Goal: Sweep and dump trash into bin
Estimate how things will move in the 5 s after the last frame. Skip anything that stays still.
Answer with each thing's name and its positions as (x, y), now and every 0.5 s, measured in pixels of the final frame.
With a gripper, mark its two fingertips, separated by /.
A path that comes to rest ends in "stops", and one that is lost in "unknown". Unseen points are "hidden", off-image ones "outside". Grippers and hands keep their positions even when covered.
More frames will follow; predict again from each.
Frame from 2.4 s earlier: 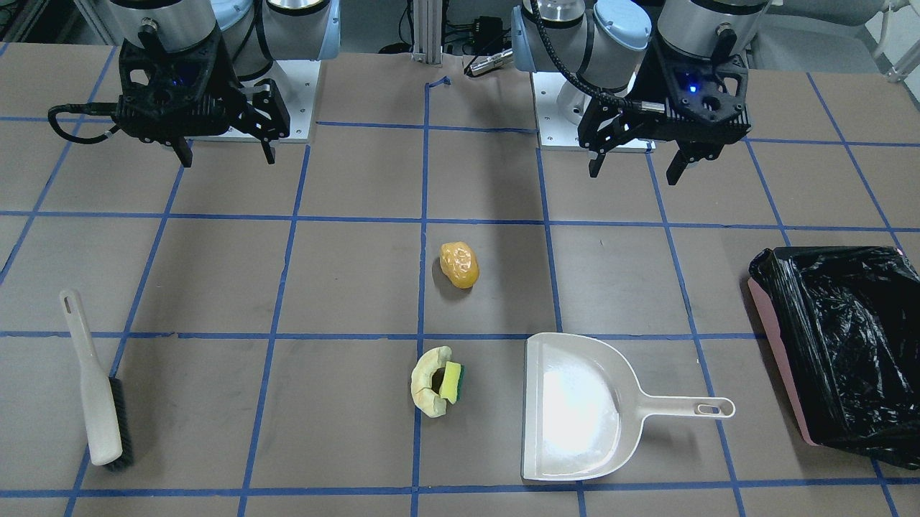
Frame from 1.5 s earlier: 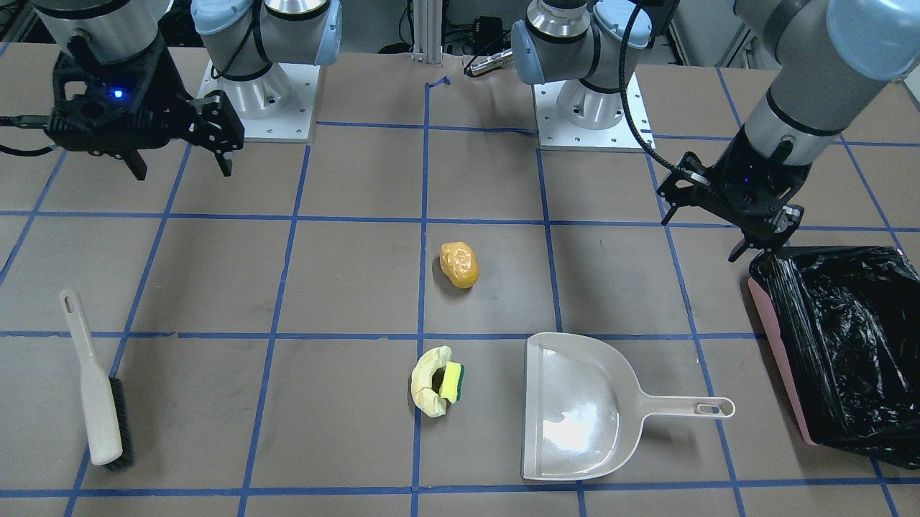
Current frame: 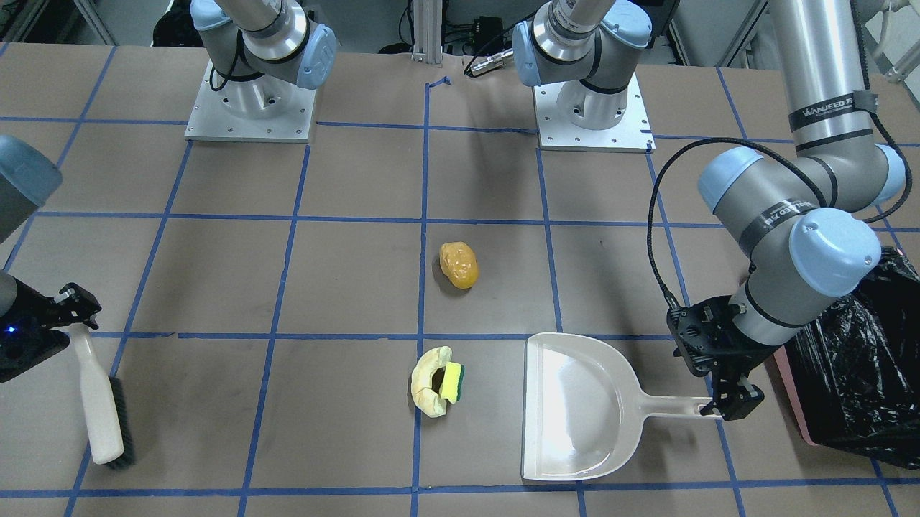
white hand brush: (96, 385) (108, 384) (120, 384) (116, 382) (109, 380) (166, 365) (236, 348) (307, 330) (359, 327) (411, 344) (465, 371)
pale curved croissant: (428, 381) (428, 381) (428, 381) (428, 381) (428, 381) (428, 381) (428, 381) (428, 381) (428, 381) (456, 391) (500, 408)
yellow-green sponge: (451, 381) (451, 381) (451, 381) (451, 381) (451, 381) (451, 381) (451, 381) (451, 381) (451, 381) (480, 392) (525, 410)
robot's left gripper: (701, 411)/(676, 358) (696, 418)/(670, 366) (694, 419)/(669, 368) (705, 428)/(679, 377) (695, 427)/(673, 381) (685, 412)/(675, 392) (676, 404)/(666, 385) (672, 388)/(664, 369) stops
robot's right gripper: (94, 326)/(38, 358) (100, 318)/(54, 346) (93, 316)/(66, 332) (82, 320)/(65, 329) (88, 305)/(70, 311) (146, 278)/(128, 282) (225, 263)/(208, 263) (324, 245)/(307, 244) (384, 242)/(369, 240) (430, 267)/(415, 264) (470, 288)/(456, 285)

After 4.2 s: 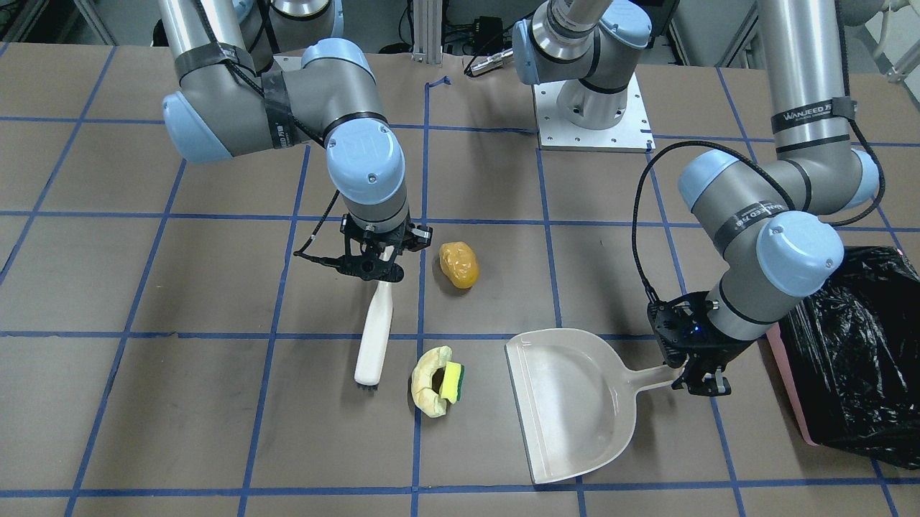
white hand brush: (375, 327) (430, 354) (485, 380) (501, 385) (499, 377) (430, 309) (397, 265) (414, 254) (498, 297) (524, 310) (501, 321)
white dustpan: (585, 401) (585, 401) (585, 401) (586, 394) (587, 381) (588, 330) (584, 293) (574, 277) (574, 279) (576, 284) (580, 293)
orange-brown bread roll: (459, 264) (459, 264) (459, 264) (459, 264) (459, 264) (459, 264) (459, 264) (461, 265) (531, 288) (554, 295) (567, 302)
pale curved croissant: (428, 381) (472, 397) (515, 414) (547, 412) (572, 400) (576, 347) (574, 310) (566, 293) (569, 294) (577, 288) (581, 287)
yellow-green sponge: (451, 381) (496, 399) (540, 417) (571, 420) (595, 414) (598, 361) (595, 322) (586, 305) (586, 306) (598, 295) (608, 294)
robot's left gripper: (673, 386)/(665, 367) (673, 387)/(665, 368) (672, 388)/(664, 369) (673, 389)/(666, 370) (671, 373)/(664, 354) (673, 321)/(668, 303) (664, 281)/(659, 265) (654, 266)/(649, 251) (654, 267)/(649, 251) (658, 271)/(652, 256) (657, 276)/(650, 261)
robot's right gripper: (401, 249)/(386, 247) (441, 274)/(426, 271) (496, 296)/(481, 294) (560, 305)/(544, 304) (522, 292)/(506, 290) (456, 237)/(441, 233) (420, 185)/(406, 179) (451, 191)/(439, 186) (511, 231)/(497, 231) (545, 242)/(531, 243) (520, 243)/(505, 244)

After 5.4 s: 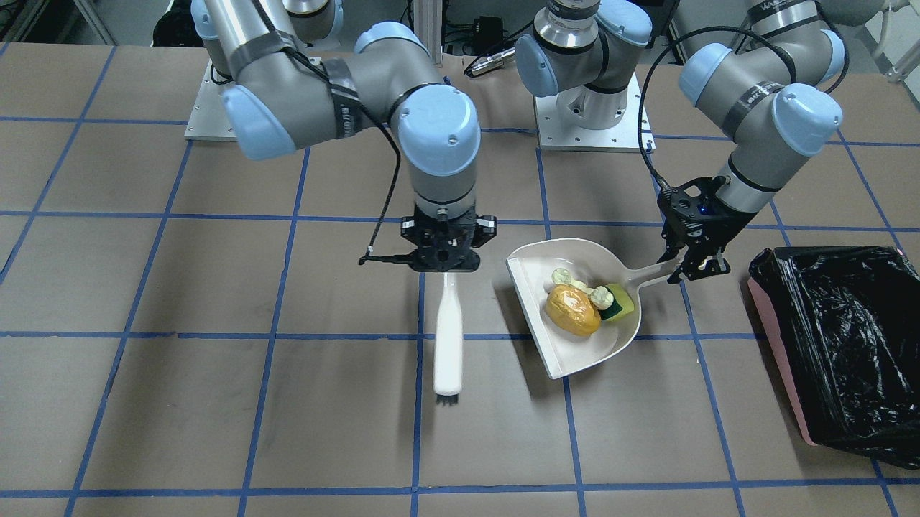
white hand brush: (448, 332) (306, 359) (163, 386) (89, 397) stops
white dustpan: (584, 303) (680, 280) (776, 257) (848, 248) (893, 253) (913, 258) (892, 280) (848, 322) (803, 364) (723, 386) (622, 398)
orange-brown bread roll: (572, 309) (667, 290) (761, 272) (837, 268) (893, 278) (878, 310) (837, 337) stops
pale curved croissant: (582, 290) (678, 272) (774, 253) (822, 244) hidden hidden (848, 310) (851, 309) (854, 309) hidden hidden
yellow-green sponge: (615, 302) (713, 279) (810, 257) (860, 246) hidden hidden (885, 321) (888, 334) (892, 348) stops
robot's left gripper: (668, 282)/(659, 267) (738, 274)/(727, 258) (867, 240)/(856, 223) outside outside outside outside outside outside (826, 393)/(813, 370) (727, 400)/(719, 378)
robot's right gripper: (458, 251)/(443, 251) (306, 280)/(288, 279) (161, 314)/(142, 315) (105, 327)/(87, 328) (113, 322)/(96, 321) (113, 319)/(97, 319) (114, 334)/(70, 333) (102, 343)/(40, 341) (67, 324)/outside (83, 254)/outside (163, 189)/(76, 187)

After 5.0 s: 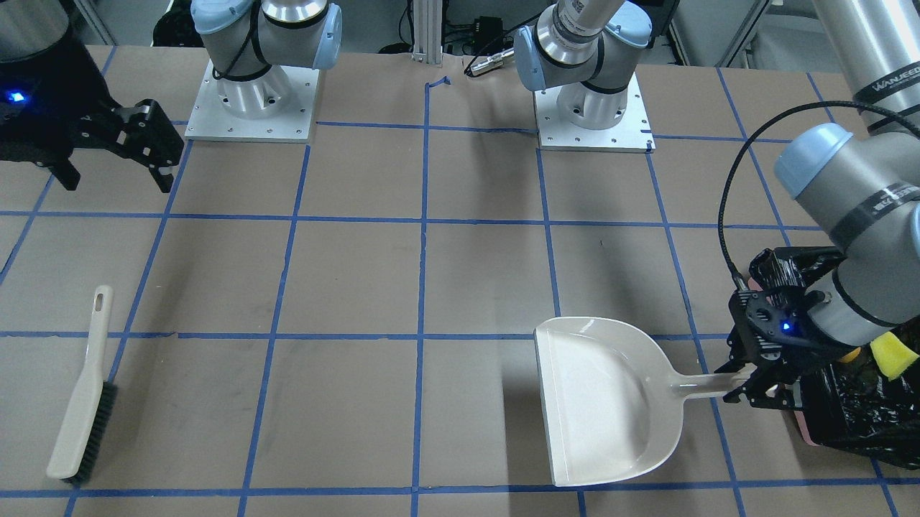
white dustpan: (620, 398) (611, 409) (601, 413) (591, 415) stops
robot's left gripper: (726, 400)/(718, 378) (708, 411)/(702, 390) (690, 412)/(684, 392) (680, 414)/(673, 391) (684, 422)/(662, 374) (665, 382)/(628, 334) (666, 305)/(609, 259) (694, 221)/(618, 197) (697, 171)/(623, 155) (702, 162)/(632, 149) (708, 168)/(642, 157)
robot's right gripper: (165, 189)/(78, 186) (206, 181)/(123, 180) (236, 179)/(157, 177) (265, 177)/(186, 175) stops

